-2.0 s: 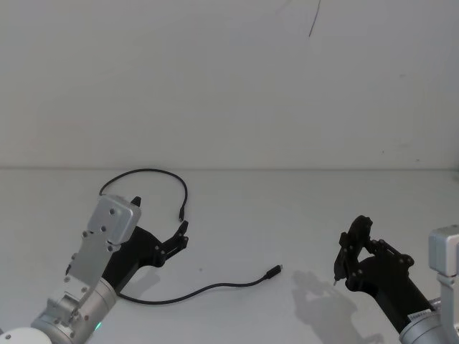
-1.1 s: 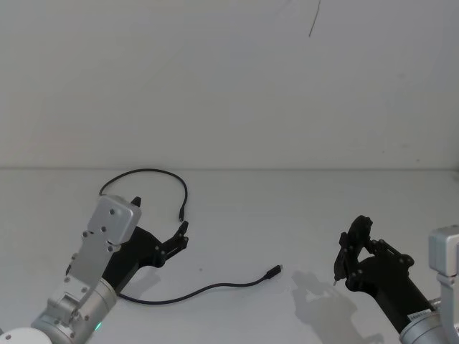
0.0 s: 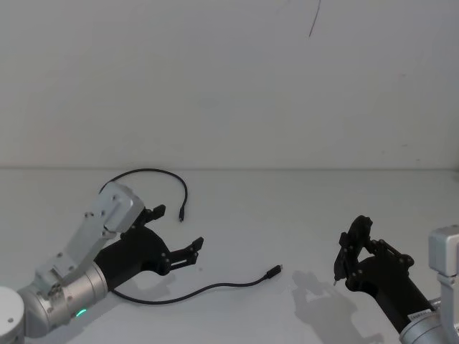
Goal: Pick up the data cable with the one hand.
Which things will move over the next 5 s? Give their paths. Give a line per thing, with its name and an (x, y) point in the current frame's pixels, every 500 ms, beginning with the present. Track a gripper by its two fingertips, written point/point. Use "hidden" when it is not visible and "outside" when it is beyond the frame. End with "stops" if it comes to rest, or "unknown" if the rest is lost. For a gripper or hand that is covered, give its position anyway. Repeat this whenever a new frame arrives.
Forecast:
black data cable: (171, 242) (171, 242) (171, 242) (171, 242) (171, 242) (171, 242) (170, 240) (169, 238) (170, 237) (181, 235) (194, 233)
black electric screwdriver: (351, 247) (351, 247) (351, 247) (351, 247) (351, 247) (351, 247) (351, 247) (351, 247) (354, 243) (360, 230) (368, 214)
left gripper: (164, 206)/(202, 239) (181, 224)/(212, 258) (195, 248)/(214, 282) (202, 256)/(218, 293) (208, 260)/(223, 297) (213, 263)/(227, 294) (216, 267)/(225, 286) (218, 273)/(219, 277) (221, 272)/(222, 276) (230, 265)/(230, 270) (240, 257)/(240, 263)
right gripper: (344, 236)/(359, 234) (344, 236)/(359, 234) (344, 236)/(359, 234) (344, 236)/(359, 234) (344, 236)/(359, 234) (344, 236)/(359, 234) (344, 236)/(359, 234) (344, 236)/(359, 234) (346, 232)/(362, 229) (352, 219)/(368, 217) (360, 203)/(376, 201)

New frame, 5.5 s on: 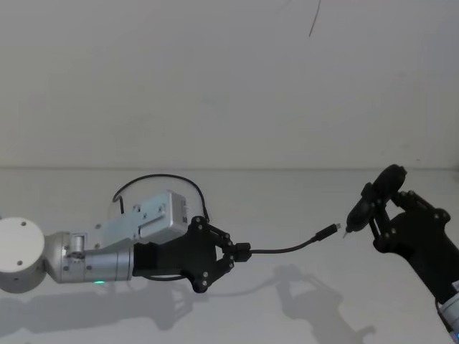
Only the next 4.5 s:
black electric screwdriver: (376, 199) (397, 187) (417, 188) (409, 187) (394, 183) (379, 180) (389, 173) (390, 177) (392, 181) (393, 181)
right gripper: (367, 188)/(384, 186) (388, 176)/(405, 178) (409, 177)/(425, 180) (401, 175)/(417, 179) (385, 172)/(402, 175) (370, 168)/(387, 172) (379, 161)/(396, 164) (380, 164)/(397, 168) (382, 168)/(399, 173) (383, 168)/(401, 173)

